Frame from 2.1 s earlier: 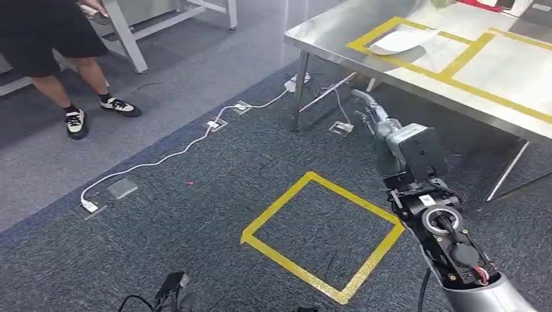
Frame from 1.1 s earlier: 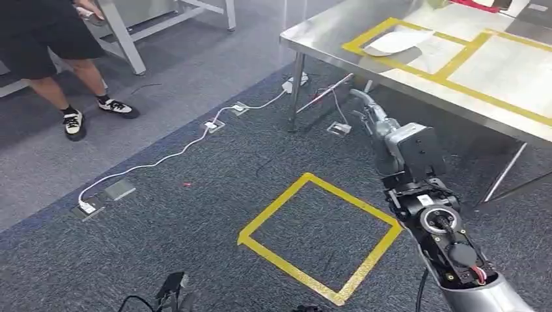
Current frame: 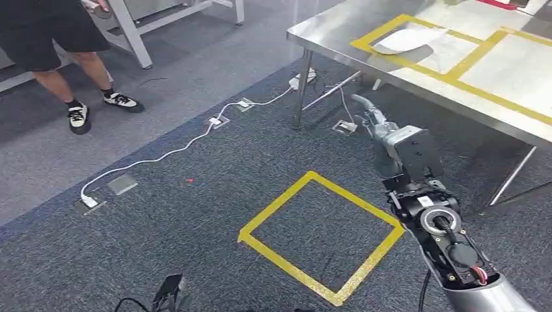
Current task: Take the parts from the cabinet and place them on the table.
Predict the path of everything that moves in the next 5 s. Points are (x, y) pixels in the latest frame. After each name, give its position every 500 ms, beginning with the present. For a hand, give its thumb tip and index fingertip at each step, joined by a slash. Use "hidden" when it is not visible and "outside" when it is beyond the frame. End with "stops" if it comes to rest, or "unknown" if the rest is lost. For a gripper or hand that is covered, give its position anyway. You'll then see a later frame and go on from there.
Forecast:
right robot hand: (368, 127)/(352, 96) (365, 123)/(349, 91) (367, 125)/(353, 94) (357, 121)/(341, 90) (349, 127)/(364, 89) (344, 132)/(383, 89) (341, 134)/(384, 89) (339, 135)/(385, 90) (340, 135)/(387, 91) (343, 134)/(388, 92) (347, 131)/(389, 92)
human hand: (98, 3)/(108, 11) (84, 13)/(94, 21) (91, 7)/(103, 15) (65, 16)/(75, 24) (77, 18)/(88, 25) (90, 17)/(100, 24) (87, 15)/(97, 23) (84, 14)/(95, 22) (86, 13)/(96, 21) (89, 12)/(99, 20) (91, 11)/(102, 19)

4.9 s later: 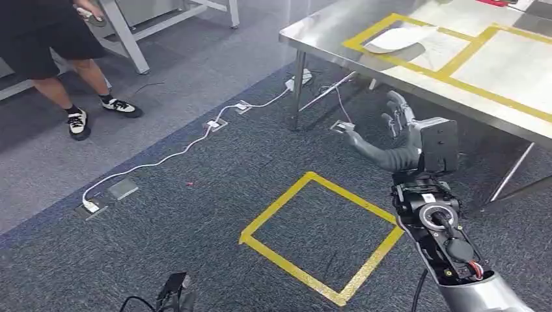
right robot hand: (346, 133)/(389, 93) (355, 118)/(387, 86) (371, 85)/(385, 67) (366, 86)/(377, 68) (362, 88)/(374, 74) (361, 89)/(372, 79) (370, 89)/(381, 76) (387, 93)/(396, 79) (406, 97)/(415, 84) (426, 101)/(435, 88) (456, 115)/(462, 100)
left robot hand: (191, 299)/(187, 278) (191, 299)/(188, 277) (192, 298)/(189, 276) (193, 297)/(189, 275) (190, 300)/(187, 276) (189, 301)/(186, 276) (189, 300)/(186, 277) (182, 303)/(179, 280) (180, 303)/(178, 280) (179, 303)/(176, 280) (178, 307)/(175, 284)
human hand: (91, 11)/(102, 19) (91, 11)/(101, 19) (91, 11)/(101, 19) (91, 10)/(101, 18) (91, 10)/(101, 18) (89, 12)/(99, 19) (78, 24)/(88, 31) (60, 34)/(71, 41) (53, 38)/(64, 45) (46, 41)/(57, 48) (36, 47)/(47, 54)

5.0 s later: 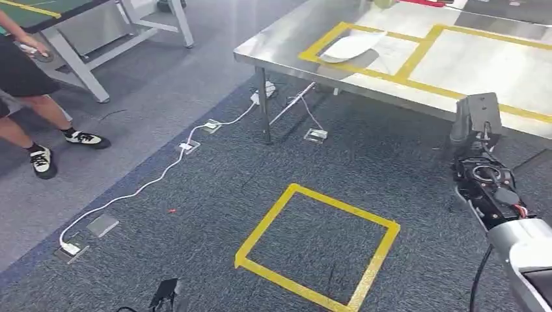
right robot hand: (456, 115)/(462, 100) (456, 122)/(460, 106) (456, 121)/(460, 105) (457, 121)/(461, 103) (457, 120)/(461, 101) (460, 144)/(467, 123) (486, 158)/(494, 126) (513, 161)/(507, 121) (523, 162)/(513, 120) (523, 160)/(513, 119) (527, 162)/(517, 121)
human hand: (36, 47)/(47, 54) (39, 48)/(50, 55) (23, 55)/(35, 61) (21, 54)/(33, 61) (16, 59)/(28, 65) (17, 59)/(29, 65) (0, 72)/(6, 77) outside outside outside outside

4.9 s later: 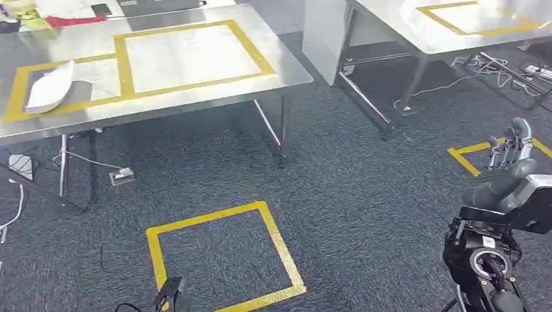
right robot hand: (529, 163)/(518, 122) (522, 159)/(512, 118) (538, 161)/(530, 122) (544, 163)/(539, 122) (549, 162)/(546, 121) (551, 156)/(549, 114) (551, 164)/(551, 122) stops

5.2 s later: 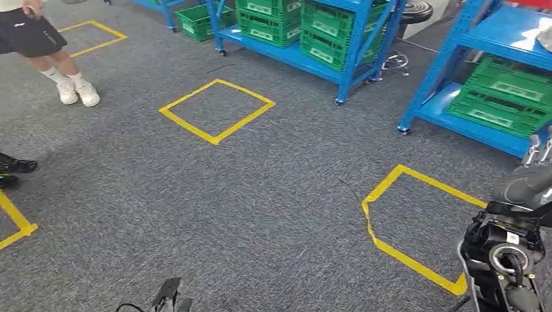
right robot hand: (551, 167)/(551, 127) (551, 165)/(551, 124) (551, 163)/(549, 122) (551, 163)/(550, 123) (551, 163)/(551, 124) (551, 161)/(548, 121) (550, 161)/(547, 121) stops

